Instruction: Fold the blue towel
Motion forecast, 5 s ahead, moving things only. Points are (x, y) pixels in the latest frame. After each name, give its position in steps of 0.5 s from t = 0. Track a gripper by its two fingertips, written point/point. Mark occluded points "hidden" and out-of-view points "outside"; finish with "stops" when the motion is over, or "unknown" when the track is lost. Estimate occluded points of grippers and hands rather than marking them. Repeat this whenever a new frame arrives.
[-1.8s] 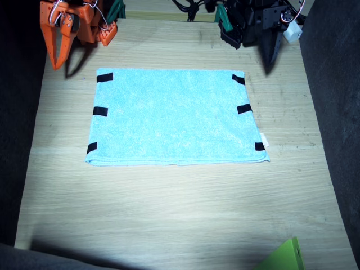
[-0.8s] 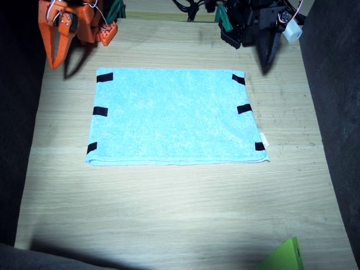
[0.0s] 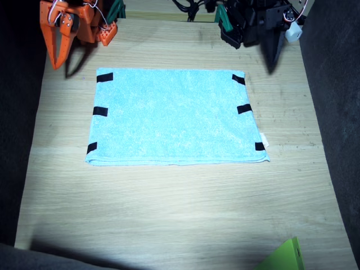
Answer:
left gripper: (55, 69)/(57, 68) (52, 69)/(55, 68) (53, 70)/(57, 68) (61, 71)/(69, 70) (69, 72)/(80, 71) (70, 78)/(91, 75) (85, 88)/(107, 83) (77, 91)/(84, 88) (79, 93)/(86, 90) (85, 94)/(96, 92) (92, 96)/(107, 93)
right gripper: (273, 65)/(275, 65) (278, 64)/(280, 63) (278, 65)/(281, 64) (272, 69)/(278, 68) (266, 73)/(275, 73) (262, 77)/(271, 77) (262, 80)/(270, 80) (263, 81)/(266, 80) (263, 83)/(266, 82) (264, 85)/(267, 83) (265, 87)/(268, 85)

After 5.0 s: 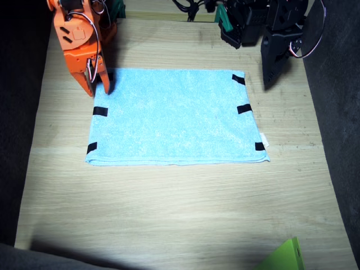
left gripper: (92, 96)/(107, 93) (92, 98)/(105, 96) (92, 100)/(106, 97) (94, 100)/(107, 97) (88, 98)/(102, 95) (85, 97)/(101, 95) (88, 105)/(103, 103) (89, 112)/(101, 110) (88, 116)/(101, 114) (91, 115)/(107, 113) (92, 113)/(108, 111)

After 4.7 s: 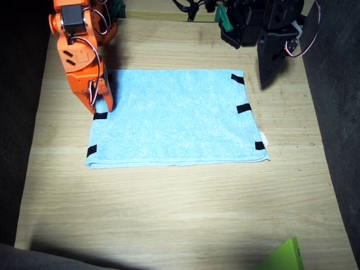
blue towel: (174, 119) (174, 119) (174, 118) (173, 118) (174, 118) (176, 119) (179, 118) (182, 118) (186, 117) (189, 116) (192, 115)
left gripper: (94, 114)/(110, 111) (91, 113)/(106, 111) (92, 111)/(104, 109) (94, 110)/(100, 109) (97, 108)/(103, 107) (104, 102)/(108, 100) (112, 99)/(116, 97) (121, 97)/(125, 94) (130, 96)/(134, 92) (140, 95)/(143, 91) (148, 94)/(151, 90)

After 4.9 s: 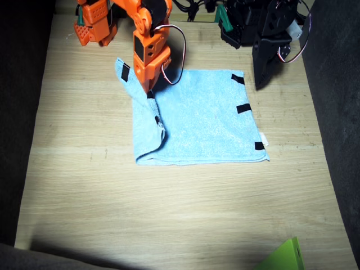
left gripper: (147, 94)/(150, 90) (153, 93)/(156, 89) (158, 92)/(161, 88) (163, 89)/(166, 84) (169, 69)/(172, 62) (136, 87)/(142, 79) (139, 85)/(145, 78) (138, 82)/(143, 75) (131, 77)/(136, 71) (128, 74)/(132, 70) (129, 75)/(133, 71)
right gripper: (256, 89)/(259, 87) (256, 89)/(259, 87) (256, 89)/(259, 88) (256, 89)/(259, 87) (256, 89)/(259, 88) (249, 101)/(257, 101) (246, 100)/(258, 101) (241, 99)/(252, 99) (236, 98)/(244, 97) (242, 100)/(251, 99) (245, 104)/(258, 103)

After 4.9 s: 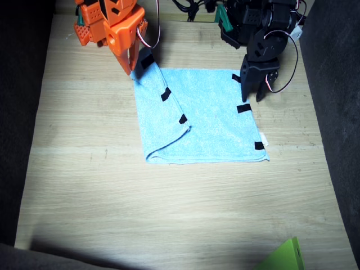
left gripper: (129, 75)/(133, 70) (129, 76)/(133, 72) (128, 77)/(132, 73) (127, 76)/(130, 72) (129, 76)/(133, 71) (127, 76)/(131, 71) (125, 77)/(129, 73) (123, 78)/(127, 74) (121, 79)/(124, 75) (122, 78)/(125, 74) (122, 76)/(125, 72)
right gripper: (244, 102)/(258, 101) (247, 111)/(261, 111) (245, 116)/(251, 116) (244, 117)/(254, 117) (246, 119)/(258, 118) (245, 115)/(256, 113) (243, 110)/(253, 108) (241, 106)/(249, 104) (239, 102)/(245, 99) (240, 102)/(248, 100) (242, 102)/(252, 101)

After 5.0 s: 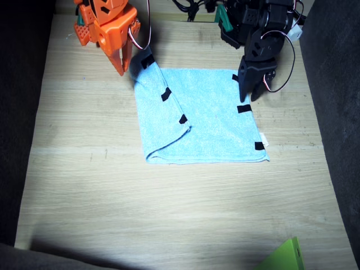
blue towel: (196, 112) (195, 112) (195, 113) (194, 116) (191, 115) (186, 115) (181, 114) (176, 113) stops
left gripper: (122, 76)/(125, 72) (119, 77)/(122, 74) (117, 79)/(120, 75) (121, 79)/(124, 75) (125, 78)/(127, 74) (125, 79)/(128, 75) (125, 79)/(127, 75) (124, 79)/(127, 75) (124, 81)/(127, 77) (123, 82)/(125, 78) (114, 80)/(117, 76)
right gripper: (242, 102)/(252, 101) (240, 102)/(248, 100) (238, 103)/(245, 101) (233, 107)/(241, 106) (223, 105)/(231, 105) (211, 105)/(218, 105) (194, 103)/(201, 105) (177, 102)/(184, 106) (165, 97)/(171, 103) (164, 92)/(169, 100) (191, 101)/(196, 105)

